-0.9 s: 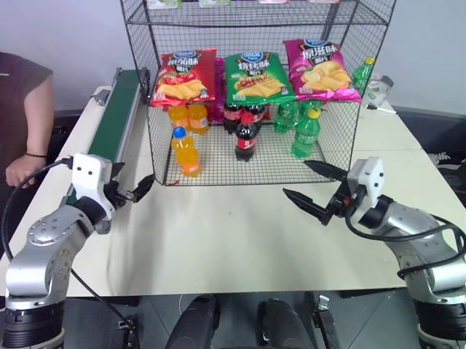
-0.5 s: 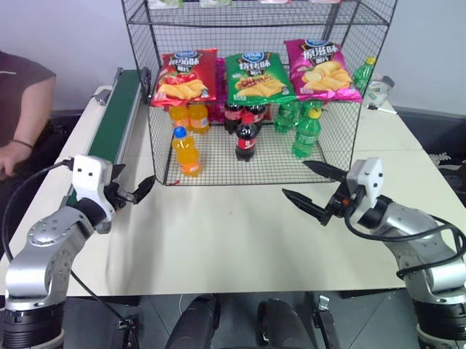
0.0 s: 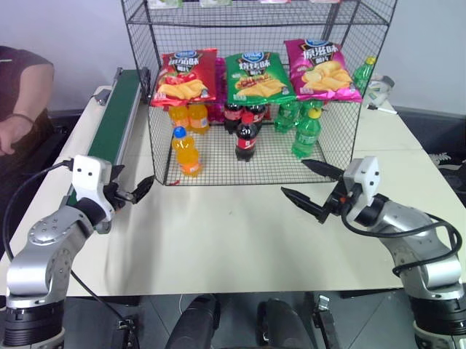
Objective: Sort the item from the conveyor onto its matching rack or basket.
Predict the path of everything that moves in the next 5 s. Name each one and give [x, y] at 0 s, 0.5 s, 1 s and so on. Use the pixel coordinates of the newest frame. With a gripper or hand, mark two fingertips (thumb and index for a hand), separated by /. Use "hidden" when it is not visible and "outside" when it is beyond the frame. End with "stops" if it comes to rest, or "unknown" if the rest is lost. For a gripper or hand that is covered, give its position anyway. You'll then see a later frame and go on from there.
orange soda bottle with blue cap: [186, 153] [186, 153] [186, 153] [156, 129] [105, 85] [101, 78] [106, 82] [101, 95] [94, 110] [86, 127] [79, 143]
left gripper: [125, 166]/[154, 176] [125, 168]/[154, 178] [125, 165]/[154, 176] [120, 164]/[151, 173] [77, 162]/[122, 166] [58, 158]/[107, 159] [48, 156]/[98, 155] [44, 156]/[94, 155] [39, 155]/[92, 153] [36, 152]/[90, 150] [35, 153]/[88, 148]
right gripper: [280, 188]/[301, 160] [278, 188]/[298, 161] [275, 189]/[295, 162] [274, 189]/[294, 163] [271, 190]/[291, 163] [263, 190]/[281, 163] [255, 188]/[273, 161] [255, 194]/[273, 167] [255, 197]/[273, 170] [253, 192]/[271, 165] [253, 192]/[271, 164]
human hand: [12, 152]/[2, 154] [100, 126]/[108, 129] [162, 129]/[174, 131] [128, 97]/[144, 92] [83, 54]/[97, 53] [61, 50]/[75, 48] [17, 76]/[15, 85] [27, 147]/[23, 153] [34, 189]/[28, 193] stops

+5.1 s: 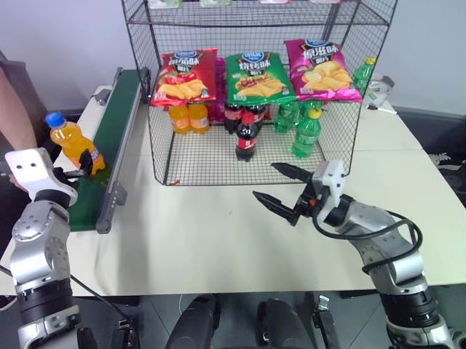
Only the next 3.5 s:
orange soda bottle with blue cap: [77, 146] [69, 167] [82, 150] [172, 154] [192, 151] stops
left gripper: [34, 153]/[87, 148] [52, 156]/[82, 152] [61, 140]/[94, 136] [160, 143]/[186, 146] [182, 141]/[202, 142] [179, 141]/[201, 141] [168, 142]/[199, 146] [157, 145]/[185, 156]
right gripper: [253, 192]/[271, 164] [252, 191]/[270, 164] [252, 191]/[270, 164] [265, 185]/[286, 158] [275, 186]/[297, 160] stops

